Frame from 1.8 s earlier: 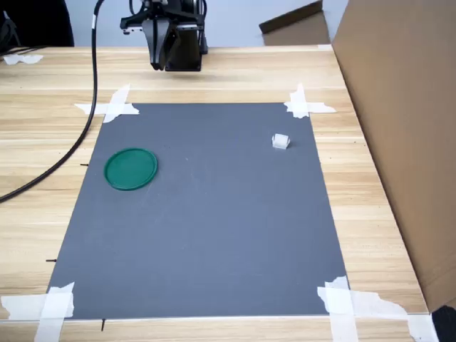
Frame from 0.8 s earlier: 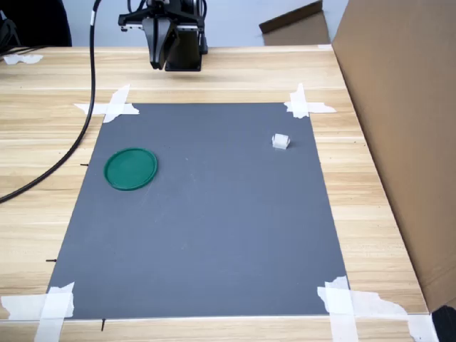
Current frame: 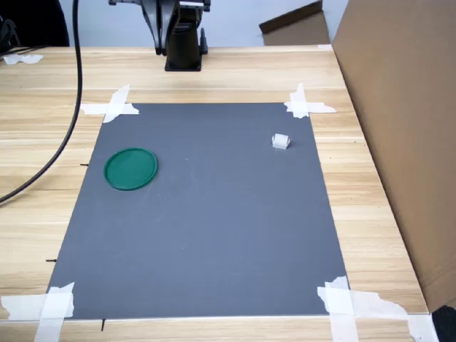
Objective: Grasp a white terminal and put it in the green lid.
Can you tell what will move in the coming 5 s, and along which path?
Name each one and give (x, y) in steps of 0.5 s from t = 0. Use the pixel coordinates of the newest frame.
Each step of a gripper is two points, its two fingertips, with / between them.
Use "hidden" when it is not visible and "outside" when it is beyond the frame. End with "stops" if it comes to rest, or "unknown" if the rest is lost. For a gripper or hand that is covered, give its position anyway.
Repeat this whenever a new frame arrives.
gripper: (162, 54)/(162, 54) (164, 48)/(164, 48) (205, 30)/(205, 30) (231, 17)/(231, 17) (249, 27)/(249, 27) (252, 40)/(251, 40) (260, 49)/(240, 63) (268, 63)/(249, 79) (286, 82)/(274, 104) (300, 100)/(293, 123) (284, 101)/(279, 123)

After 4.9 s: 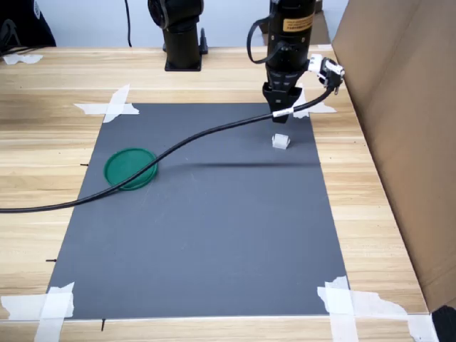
white terminal block: (281, 141) (281, 141) (281, 141) (281, 141) (283, 134) (261, 122) (173, 121) (121, 126) (129, 152) (133, 159) (133, 161)
gripper: (286, 100)/(281, 122) (286, 108)/(278, 130) (283, 125)/(276, 148) (281, 132)/(276, 153) (281, 140)/(280, 144) (274, 115)/(271, 119) (170, 122)/(163, 126) (120, 125)/(113, 128) (131, 151)/(125, 155) (142, 154)/(119, 168) (136, 157)/(97, 167)

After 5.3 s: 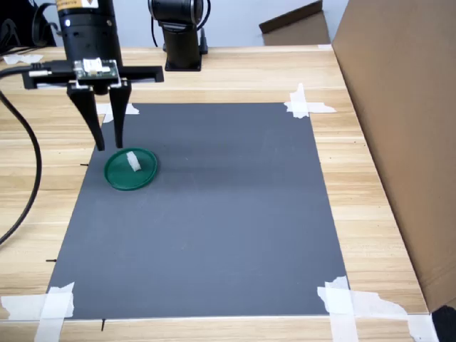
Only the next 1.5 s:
gripper: (120, 146)/(104, 148) (93, 11)/(92, 11) (157, 7)/(157, 7) (166, 20)/(165, 20)

